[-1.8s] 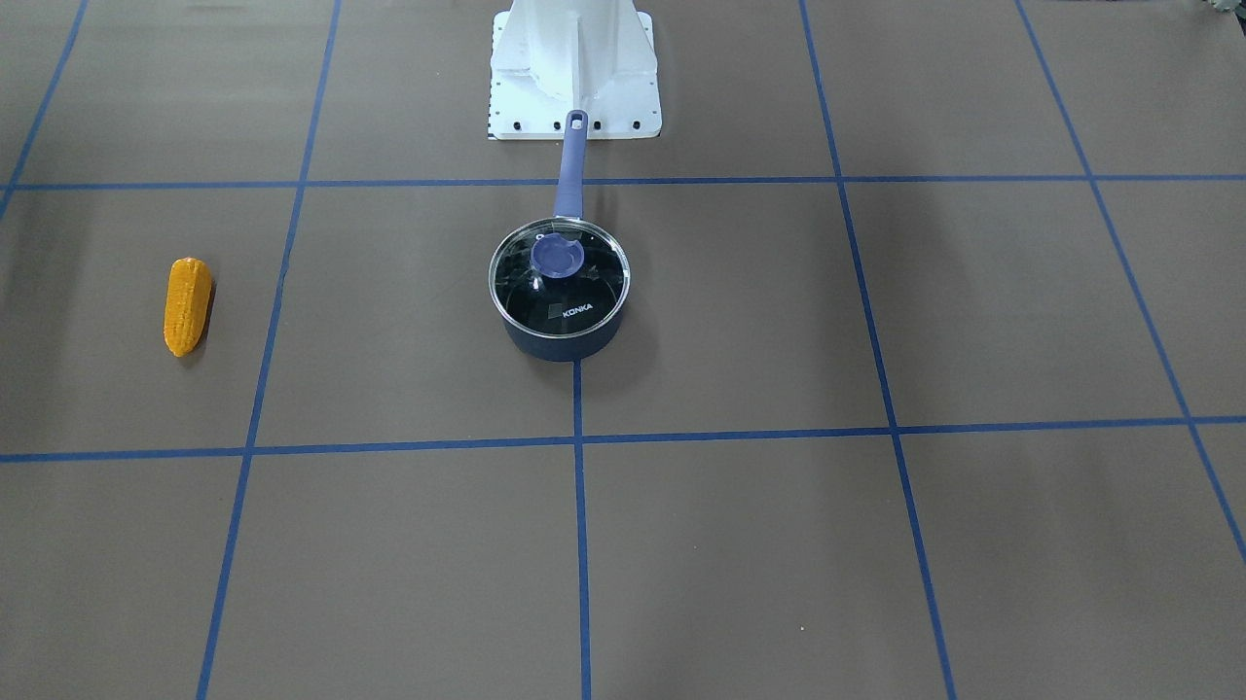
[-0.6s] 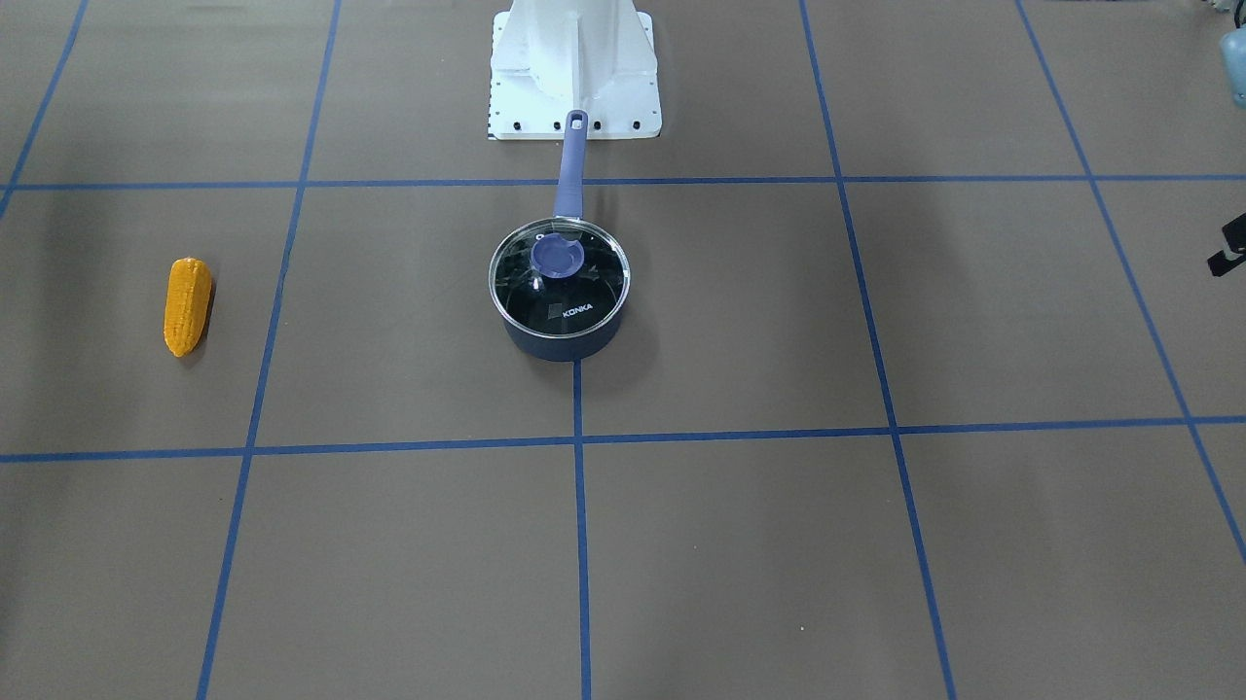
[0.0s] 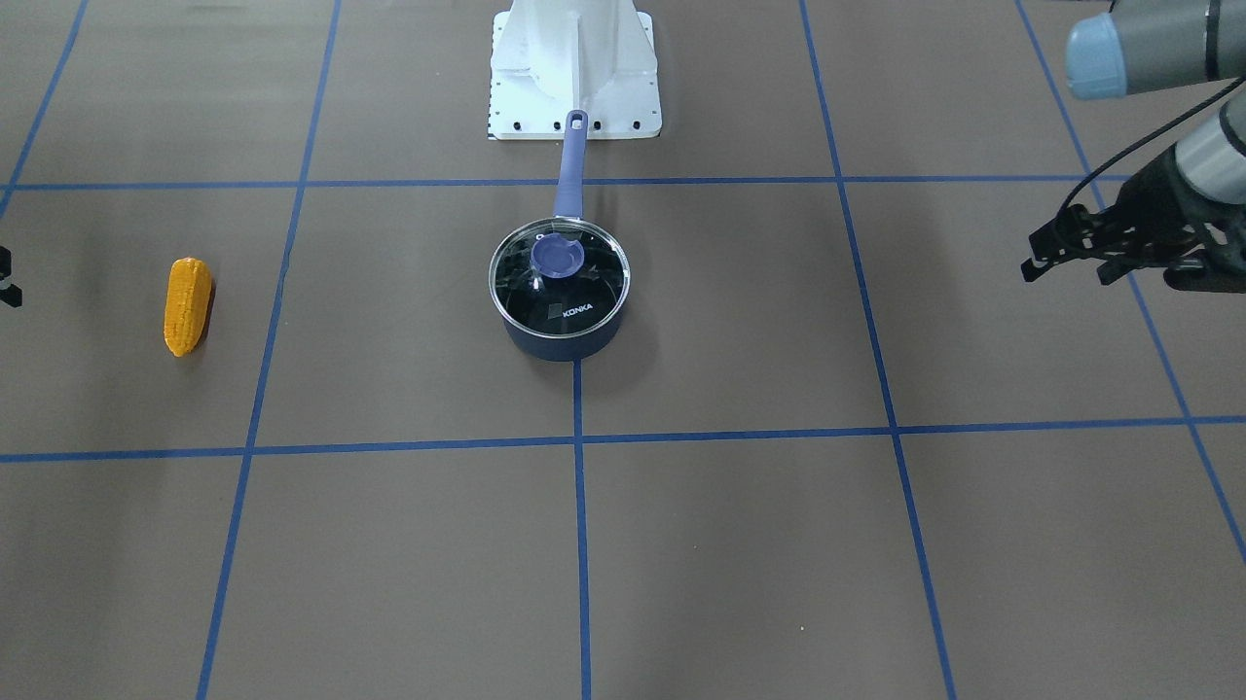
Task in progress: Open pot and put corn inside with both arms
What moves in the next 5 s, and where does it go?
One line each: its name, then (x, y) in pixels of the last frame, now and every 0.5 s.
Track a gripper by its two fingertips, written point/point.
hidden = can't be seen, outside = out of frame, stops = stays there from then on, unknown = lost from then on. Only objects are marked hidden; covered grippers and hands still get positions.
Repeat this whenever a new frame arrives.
robot's left gripper: (1100, 279)/(1029, 276) (928, 290)/(857, 293) (789, 276)/(716, 285) (694, 266)/(620, 276) (630, 240)/(557, 244) (592, 236)/(520, 236) (588, 243)/(516, 242) (589, 249)/(518, 246) stops
robot's right gripper: (25, 295)/outside (98, 275)/(20, 308) (179, 281)/(105, 309) (219, 278)/(147, 303) (216, 258)/(148, 282) (221, 248)/(156, 272) (222, 250)/(159, 273) (226, 251)/(166, 273) (222, 256)/(174, 274) (216, 264)/(167, 282) (226, 283)/(180, 300)

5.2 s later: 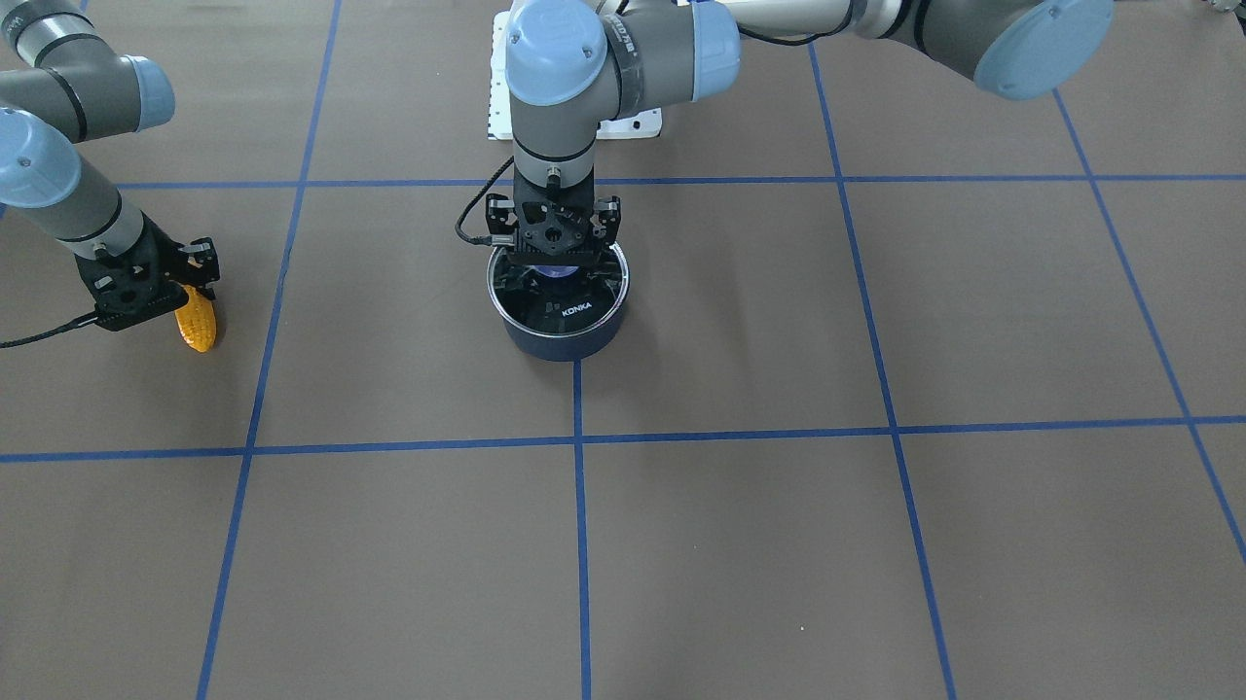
yellow corn cob: (193, 311) (197, 316) (231, 311) (333, 285) (435, 258) (520, 243) (534, 270) (548, 298) stops
glass lid with blue knob: (559, 276) (559, 282) (577, 290) (639, 305) (700, 319) (765, 332) (847, 342) (929, 351) (939, 364) (945, 371) (951, 378)
robot's left gripper: (587, 257)/(524, 256) (583, 263)/(532, 262) (588, 267)/(535, 266) (627, 279)/(571, 276) (714, 303)/(657, 298) (792, 315)/(736, 307) (890, 330)/(835, 319) (964, 341)/(913, 329) (974, 362)/(926, 350) (992, 366)/(942, 355) (1050, 378)/(982, 366)
robot's right gripper: (219, 288)/(184, 301) (210, 291)/(184, 301) (254, 294)/(226, 305) (357, 262)/(330, 276) (475, 221)/(452, 238) (535, 219)/(512, 237) (572, 239)/(545, 261) (560, 236)/(499, 283) (483, 270)/(413, 316) (449, 283)/(379, 329) (409, 289)/(335, 331)

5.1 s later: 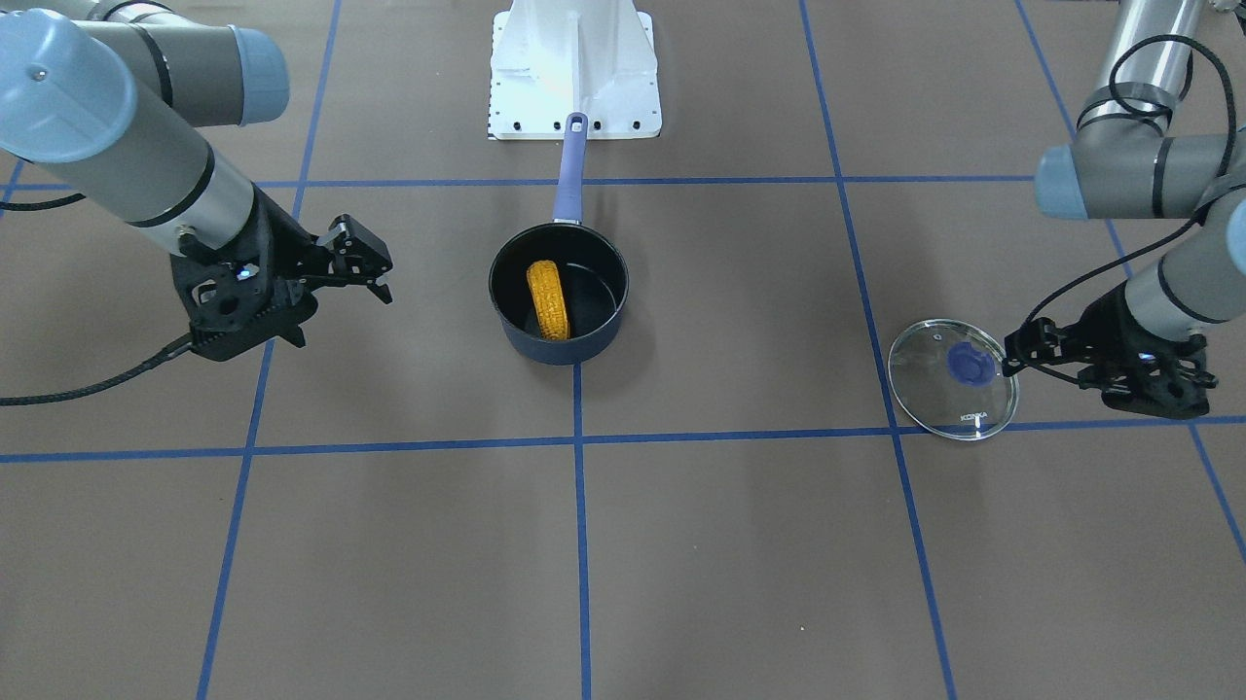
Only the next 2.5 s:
robot's left gripper: (1071, 381)/(1001, 369) (1241, 362)/(1164, 345) outside/(1215, 306) stops
robot's right gripper: (389, 294)/(312, 334) (181, 337)/(83, 363) outside outside outside outside

